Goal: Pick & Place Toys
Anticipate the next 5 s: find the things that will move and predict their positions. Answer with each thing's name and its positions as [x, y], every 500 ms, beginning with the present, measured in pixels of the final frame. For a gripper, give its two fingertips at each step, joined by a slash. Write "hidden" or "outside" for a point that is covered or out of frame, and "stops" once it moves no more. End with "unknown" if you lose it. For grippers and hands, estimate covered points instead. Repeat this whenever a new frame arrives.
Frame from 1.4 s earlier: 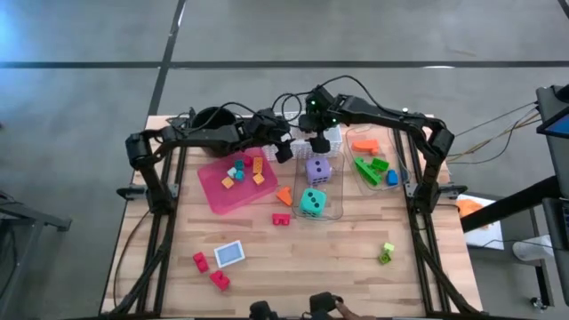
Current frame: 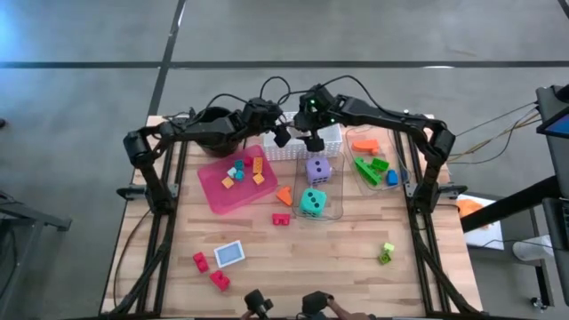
robot's left gripper: [281, 113]/[289, 123] [294, 113]/[301, 124] [281, 113]/[289, 122] [279, 113]/[287, 123] [265, 153]/[270, 166] [252, 217]/[253, 232] [243, 229]/[245, 243] [247, 226]/[249, 240] [247, 224]/[250, 241] [243, 227]/[247, 249] [239, 238]/[242, 260]
robot's right gripper: [297, 138]/[294, 121] [294, 140]/[292, 122] [290, 134]/[288, 116] [302, 141]/[301, 123] [319, 169]/[315, 152] [331, 213]/[323, 195] [326, 222]/[318, 204] stops

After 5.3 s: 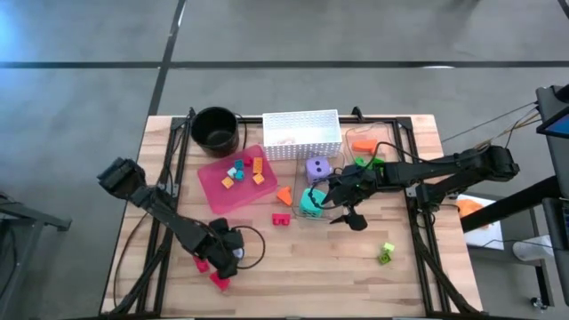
blue deck of cards: [229, 254] [229, 254] [230, 254] [230, 253] [231, 252] [259, 220] [286, 167] [296, 132] [297, 127] [294, 130] [297, 132]
robot's left gripper: [232, 239]/[236, 260] [231, 240]/[237, 260] [230, 239]/[237, 259] [231, 239]/[236, 259] [234, 237]/[240, 255] [263, 209]/[271, 226] [284, 159]/[294, 175] [296, 120]/[306, 134] [297, 115]/[306, 128] [288, 124]/[297, 137] [289, 122]/[299, 137]

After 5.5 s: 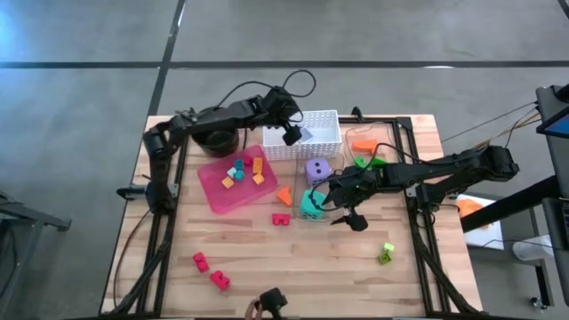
robot's left gripper: [290, 112]/[299, 128] [285, 140]/[289, 154] [285, 195]/[287, 208] [282, 205]/[284, 217] stops
robot's right gripper: [331, 224]/[323, 206] [331, 224]/[323, 206] [330, 224]/[322, 206] [330, 224]/[322, 206] [327, 223]/[320, 205] [350, 257]/[340, 237] [379, 276]/[370, 255] [388, 273]/[379, 254] [386, 268]/[380, 252] [385, 265]/[381, 255] [383, 270]/[379, 260]

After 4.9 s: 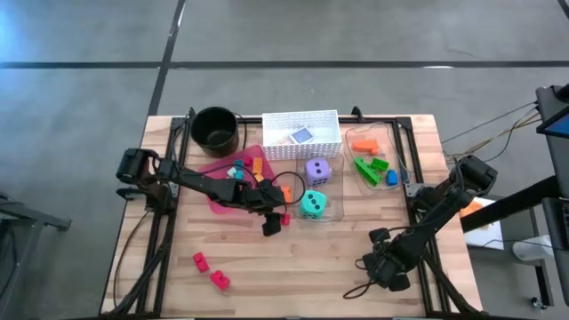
robot's left gripper: [282, 205]/[285, 217] [292, 205]/[294, 218] [294, 211]/[295, 224] stops
robot's right gripper: [384, 268]/[380, 258] [369, 273]/[365, 262] [358, 268]/[355, 258] [350, 263]/[348, 253] [350, 267]/[347, 257] [349, 267]/[346, 257] [349, 266]/[347, 255] [352, 264]/[349, 253] [351, 268]/[346, 249] [352, 266]/[347, 250] [349, 265]/[346, 255]

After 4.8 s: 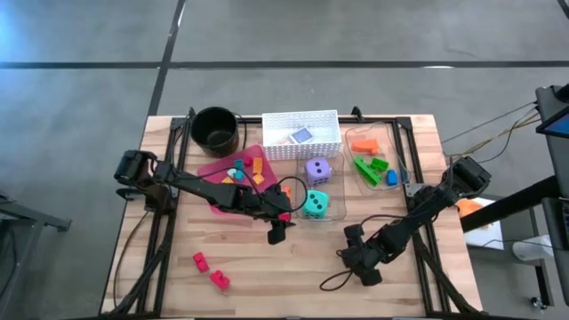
olive green toy brick: hidden hidden hidden hidden [322, 239] [314, 236] [307, 233] [308, 225] [304, 218] [302, 215] [301, 214]
robot's left gripper: [293, 212]/[295, 225] [293, 212]/[295, 225] [293, 212]/[295, 225] [294, 211]/[295, 224] [292, 213]/[297, 223] [292, 227]/[297, 237] [293, 222]/[300, 230] [296, 215]/[303, 220] [296, 213]/[304, 218] [296, 211]/[303, 216] [298, 211]/[301, 214]
robot's right gripper: [350, 264]/[347, 253] [347, 265]/[345, 256] [341, 266]/[339, 256] [330, 250]/[329, 240] [319, 245]/[319, 236] [309, 249]/[309, 239] [305, 236]/[304, 226] [306, 229]/[305, 220] [301, 222]/[302, 212] [299, 218]/[300, 209] [298, 217]/[300, 208]

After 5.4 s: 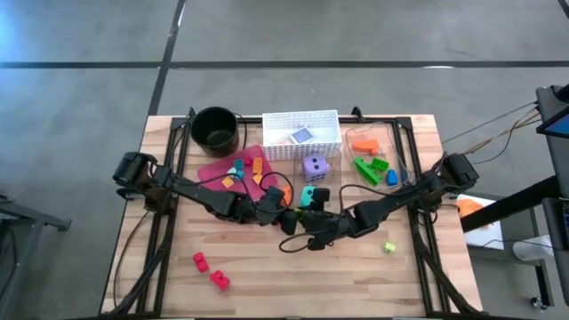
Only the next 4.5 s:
olive green toy brick: [300, 213] [300, 212] [282, 199] [258, 180] hidden hidden hidden hidden hidden hidden
robot's left gripper: [297, 212]/[301, 214] [296, 211]/[300, 214] [290, 201]/[294, 204] [247, 179]/[251, 183] [234, 178]/[240, 181] [244, 176]/[250, 180] [248, 175]/[254, 178] stops
robot's right gripper: [297, 218]/[298, 208] [297, 223]/[298, 205] [314, 220]/[315, 200] [319, 229]/[321, 209] [335, 246]/[338, 225] [365, 256]/[368, 236] [380, 251]/[386, 234] [387, 251]/[395, 235] [387, 248]/[392, 240] [387, 247]/[390, 243]

